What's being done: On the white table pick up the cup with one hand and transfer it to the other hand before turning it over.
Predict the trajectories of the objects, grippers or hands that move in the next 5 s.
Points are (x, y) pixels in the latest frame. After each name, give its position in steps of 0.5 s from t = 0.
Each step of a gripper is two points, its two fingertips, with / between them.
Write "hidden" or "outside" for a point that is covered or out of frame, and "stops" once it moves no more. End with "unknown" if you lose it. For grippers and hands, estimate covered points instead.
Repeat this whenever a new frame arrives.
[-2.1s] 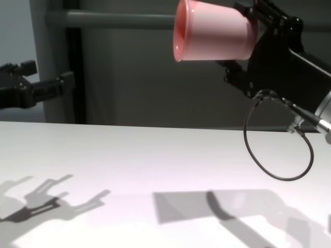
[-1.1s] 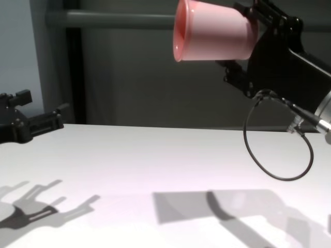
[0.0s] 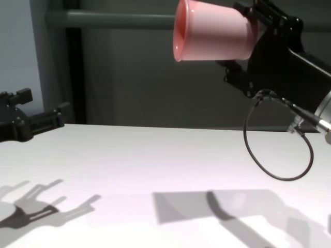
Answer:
pink plastic cup: (214, 32) (217, 37) (220, 42) (240, 42) (260, 43) (281, 43) (272, 53) (264, 63) (252, 74) (239, 86) (227, 98)
robot's right gripper: (238, 4)/(221, 51) (238, 6)/(221, 53) (244, 15)/(229, 61) (266, 24)/(254, 69) (294, 13)/(287, 58) (295, 8)/(296, 50) (280, 16)/(292, 53) (268, 24)/(288, 54) (248, 38)/(275, 60) (231, 56)/(261, 69) (215, 72)/(247, 78)

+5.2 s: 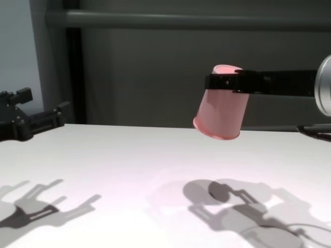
pink plastic cup: (221, 103) (219, 120) (217, 137) (217, 152) (220, 165) (223, 178) (225, 181) stops
robot's right gripper: (210, 78)/(242, 83) (202, 93)/(234, 96) (200, 113)/(231, 114) (202, 134)/(233, 134) (204, 148)/(235, 146) (206, 157)/(237, 155) (208, 164)/(239, 162) (206, 166)/(242, 163) (204, 166)/(244, 163) (204, 158)/(244, 155) (204, 131)/(245, 129)

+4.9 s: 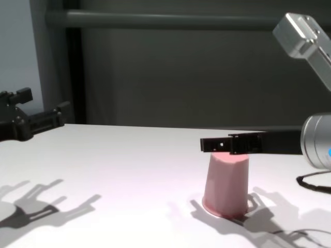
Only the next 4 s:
robot's right gripper: (204, 138)/(245, 136) (207, 100)/(248, 100) (231, 75)/(272, 75) (264, 85)/(304, 86) (285, 112)/(325, 114) (291, 132)/outside (292, 138)/outside stops

